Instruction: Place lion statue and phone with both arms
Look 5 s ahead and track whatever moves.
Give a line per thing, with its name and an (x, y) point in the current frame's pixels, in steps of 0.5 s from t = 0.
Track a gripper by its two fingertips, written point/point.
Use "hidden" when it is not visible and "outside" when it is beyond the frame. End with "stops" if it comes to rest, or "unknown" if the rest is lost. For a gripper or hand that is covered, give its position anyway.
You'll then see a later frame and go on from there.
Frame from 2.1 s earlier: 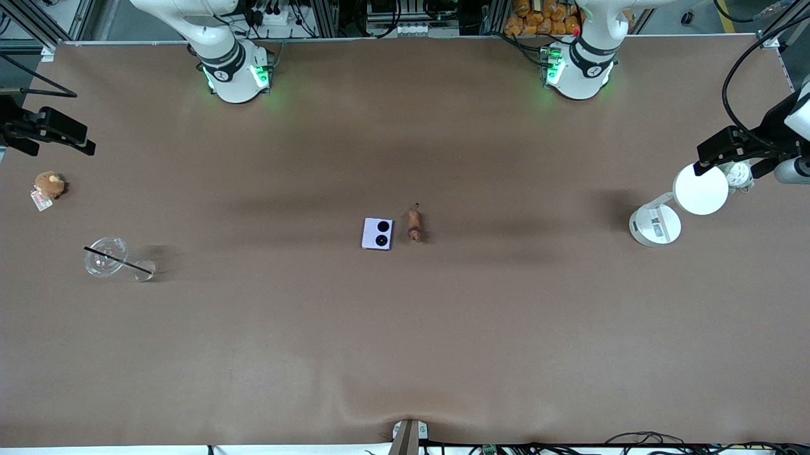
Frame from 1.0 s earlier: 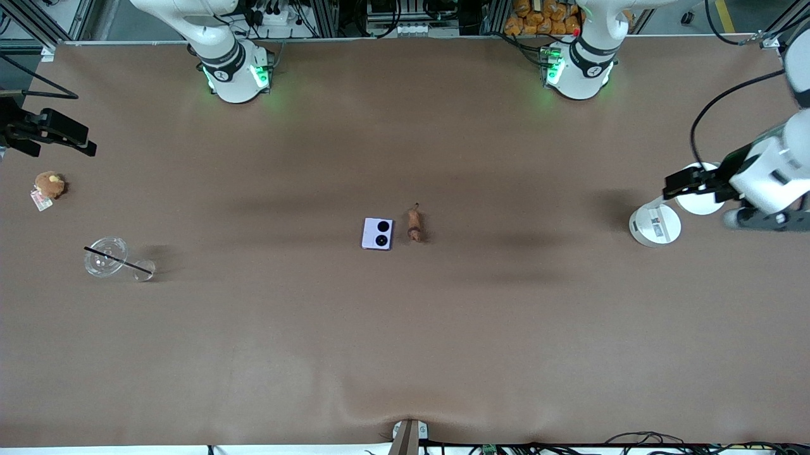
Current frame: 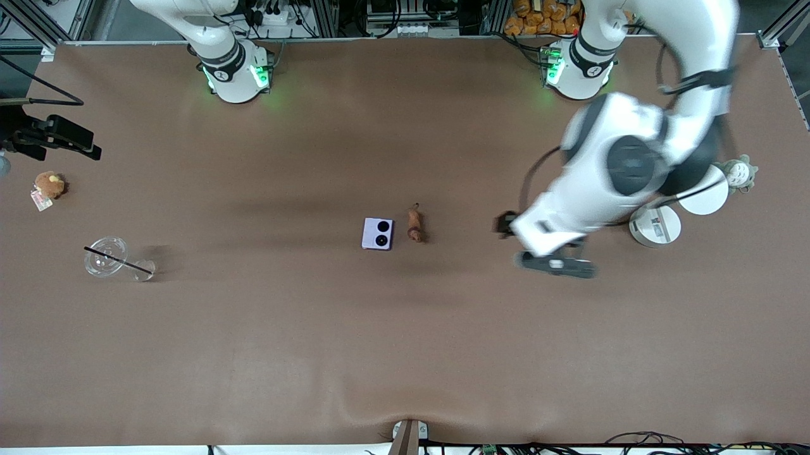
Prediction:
robot's left gripper: (504, 237)/(546, 244) (411, 241)/(449, 240) (398, 235)/(433, 231) (407, 241)/(440, 235) (406, 242)/(438, 236) (404, 240)/(427, 235) (408, 243)/(421, 241) (447, 233)/(461, 230) (519, 220)/(534, 218) (562, 222)/(576, 220) (602, 229)/(615, 227)
robot's right gripper: (47, 155)/(98, 155) (50, 157)/(100, 157) (58, 160)/(108, 158) (113, 171)/(162, 170) (199, 192)/(244, 192) (262, 213)/(303, 216) (300, 222)/(338, 227) (333, 230)/(367, 235) (351, 234)/(383, 237) (360, 235)/(392, 239) (361, 235)/(393, 239)

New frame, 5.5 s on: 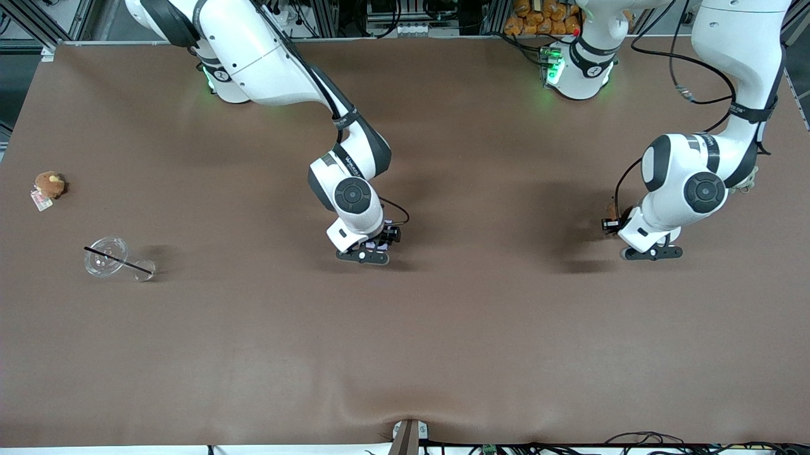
lavender folded phone: (377, 234) (306, 257) (235, 280) (190, 288) (184, 280) stops
robot's left gripper: (608, 233)/(621, 232) (605, 237)/(618, 236) (601, 238)/(621, 237) (597, 239)/(630, 237) (616, 237)/(653, 235) (645, 236)/(689, 234) (669, 214)/(718, 210) (679, 171)/(734, 173) (693, 179)/(746, 179) (692, 176)/(747, 177) (688, 174)/(743, 176)
robot's right gripper: (360, 237)/(389, 240) (331, 264)/(359, 270) (216, 303)/(247, 306) (169, 288)/(199, 289) (167, 286)/(195, 287) (166, 286)/(198, 287) (134, 284)/(171, 285) (80, 227)/(124, 227) (50, 164)/(99, 160) (50, 154)/(100, 150) (40, 152)/(91, 148)

